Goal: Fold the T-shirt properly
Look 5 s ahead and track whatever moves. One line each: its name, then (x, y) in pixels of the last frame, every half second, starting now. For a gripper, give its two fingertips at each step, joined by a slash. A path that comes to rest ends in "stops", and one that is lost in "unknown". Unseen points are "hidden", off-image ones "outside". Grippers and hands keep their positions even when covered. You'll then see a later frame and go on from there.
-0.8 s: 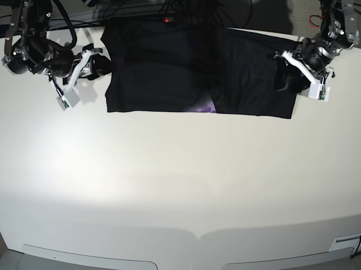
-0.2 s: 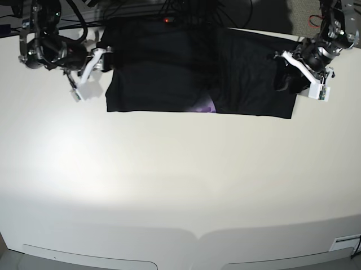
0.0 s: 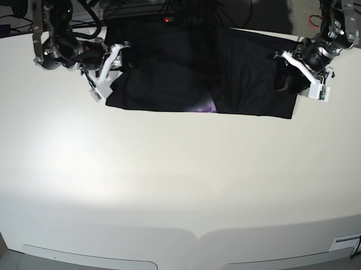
black T-shirt with sun print: (201, 69) (203, 70) (203, 70) (205, 69) (204, 76) (158, 93) (180, 94) (200, 97) (211, 99) (220, 97) (226, 95)
robot's left gripper: (283, 91)/(270, 86) (283, 91)/(270, 86) (283, 91)/(270, 86) (283, 91)/(270, 86) (282, 87)/(270, 82) (281, 86)/(269, 81) (263, 90)/(251, 85) (254, 91)/(242, 85) (254, 91)/(242, 85) (256, 91)/(244, 85) (311, 100)/(298, 94)
robot's right gripper: (141, 61)/(133, 67) (134, 65)/(124, 70) (136, 57)/(127, 63) (152, 60)/(144, 65) (143, 79)/(142, 80) (97, 97)/(95, 97) (126, 101)/(124, 102) (203, 108)/(201, 110) (248, 107)/(246, 108) (284, 98)/(272, 109) (279, 127)/(267, 139)

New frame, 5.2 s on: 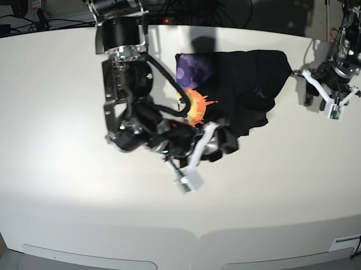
black T-shirt with sun print: (227, 95) (227, 95) (227, 96) (230, 98) (230, 98) (232, 100) (237, 104) (243, 108) stops
robot's left gripper: (314, 107)/(300, 102) (240, 87)/(240, 87) (226, 98)/(226, 98) (280, 141)/(280, 141) (262, 86)/(262, 86) (264, 68)/(264, 68) (272, 114)/(271, 114) (269, 139)/(269, 139) (282, 138)/(282, 138) (322, 49)/(322, 49) outside
robot's right gripper: (245, 153)/(231, 163) (152, 154)/(139, 159) (152, 153)/(139, 158) (155, 154)/(148, 157) (194, 149)/(194, 149) (194, 147)/(193, 147) (190, 114)/(190, 114) (211, 86)/(211, 86) (191, 94)/(191, 94) (127, 39)/(127, 39) outside

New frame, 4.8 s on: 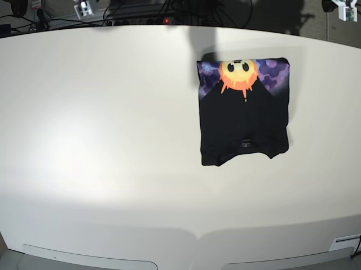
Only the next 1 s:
robot's left gripper: (319, 11)/(319, 11) outside outside
robot's right gripper: outside outside (101, 2)/(101, 2)

